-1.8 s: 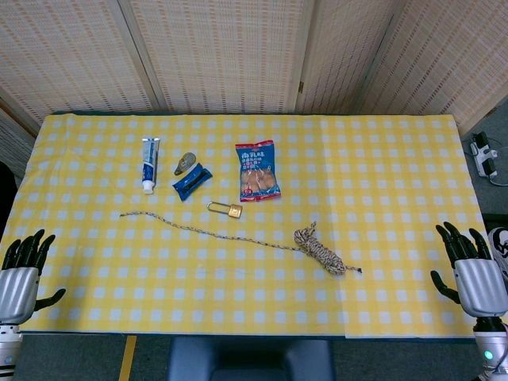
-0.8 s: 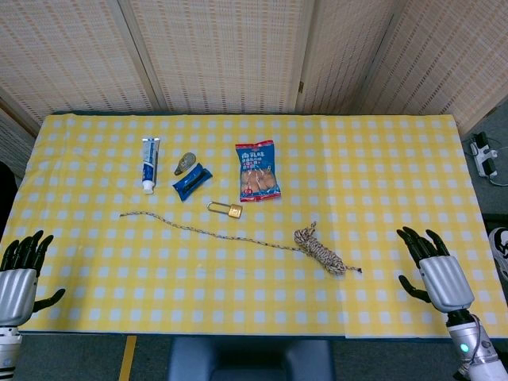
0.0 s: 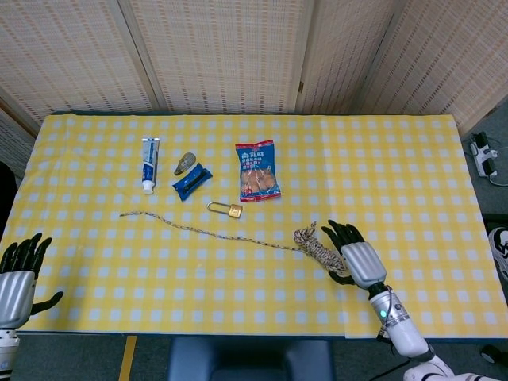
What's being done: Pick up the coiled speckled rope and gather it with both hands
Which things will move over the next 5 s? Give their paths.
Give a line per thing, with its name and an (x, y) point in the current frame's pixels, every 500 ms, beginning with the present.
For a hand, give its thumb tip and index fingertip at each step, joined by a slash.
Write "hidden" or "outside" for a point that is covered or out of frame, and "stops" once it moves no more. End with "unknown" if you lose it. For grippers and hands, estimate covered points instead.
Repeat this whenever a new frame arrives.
coiled speckled rope: (311, 247) (311, 243) (310, 242) (310, 242) (310, 242) (308, 241) (299, 233) (293, 224) (294, 219) stops
left hand: (63, 292)/(52, 238) (66, 293)/(56, 239) (67, 293)/(58, 239) (67, 293)/(57, 239) (67, 293)/(57, 239) (76, 283)/(70, 232) (114, 258)/(117, 223) (156, 238)/(163, 212) (165, 224)/(169, 208) (158, 220)/(160, 209) (150, 218)/(152, 211)
right hand: (329, 271)/(321, 227) (333, 258)/(328, 214) (336, 254)/(329, 211) (334, 255)/(325, 222) (330, 251)/(324, 230) (327, 247)/(323, 232) (317, 239)/(313, 225) (312, 231)/(308, 217) (314, 226)/(309, 212) stops

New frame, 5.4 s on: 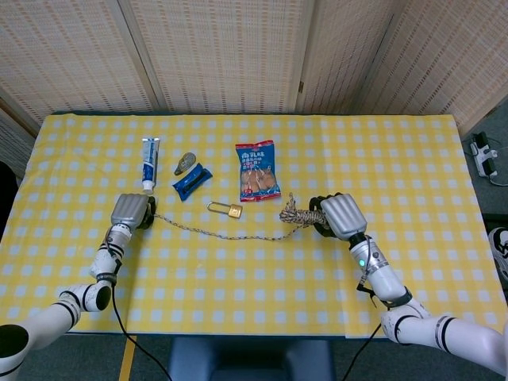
coiled speckled rope: (297, 217) (298, 217) (289, 224) (243, 271) (221, 263) (225, 229) (237, 193) (252, 186) (256, 192) (252, 211) (235, 240)
left hand: (152, 217)/(153, 213) (155, 215)/(155, 211) (158, 214)/(159, 210) (183, 206)/(184, 201) (225, 214)/(226, 209) (225, 221)/(227, 216) (198, 237)/(200, 232) (171, 231)/(171, 227) (167, 227)/(167, 222) (167, 219)/(168, 214) (181, 203)/(182, 198)
right hand: (315, 224)/(311, 210) (317, 224)/(313, 210) (306, 230)/(302, 216) (257, 277)/(249, 263) (231, 271)/(227, 255) (228, 239)/(232, 222) (239, 208)/(248, 190) (256, 201)/(267, 183) (261, 210)/(271, 188) (260, 229)/(263, 201) (247, 255)/(243, 230)

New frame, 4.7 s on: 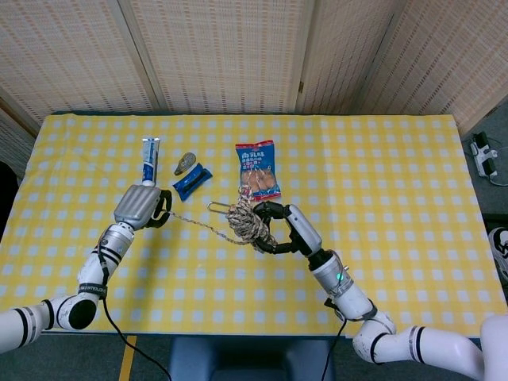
coiled speckled rope: (246, 224) (227, 251) (216, 252) (220, 232) (239, 200) (245, 195) (232, 218) (224, 243) (216, 256) (208, 254) (217, 235)
left hand: (168, 214)/(169, 209) (189, 197)/(191, 191) (219, 206)/(221, 201) (223, 224)/(226, 217) (186, 222)/(186, 217) (164, 218)/(164, 214) (171, 217)/(171, 213) (183, 214)/(184, 209) (196, 211)/(198, 206) (215, 213)/(218, 207) (223, 218)/(227, 212)
right hand: (257, 240)/(256, 212) (240, 264)/(235, 243) (224, 263)/(222, 244) (222, 240)/(226, 222) (241, 212)/(249, 192) (248, 209)/(256, 186) (242, 233)/(241, 208) (235, 252)/(229, 233) (229, 265)/(221, 247) (219, 263)/(214, 245) (220, 244)/(220, 225)

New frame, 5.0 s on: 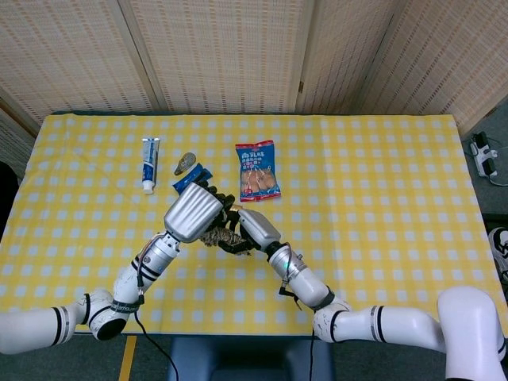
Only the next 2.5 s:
coiled speckled rope: (217, 235) (217, 210) (220, 198) (225, 194) (235, 191) (249, 191)
left hand: (223, 218)/(227, 212) (217, 221)/(221, 215) (204, 217)/(207, 211) (198, 216)/(199, 211) (185, 219)/(197, 193) (147, 217)/(152, 189)
right hand: (220, 244)/(220, 225) (222, 225)/(221, 206) (225, 215)/(231, 193) (232, 209)/(236, 187) (241, 204)/(244, 183) (256, 205)/(259, 183)

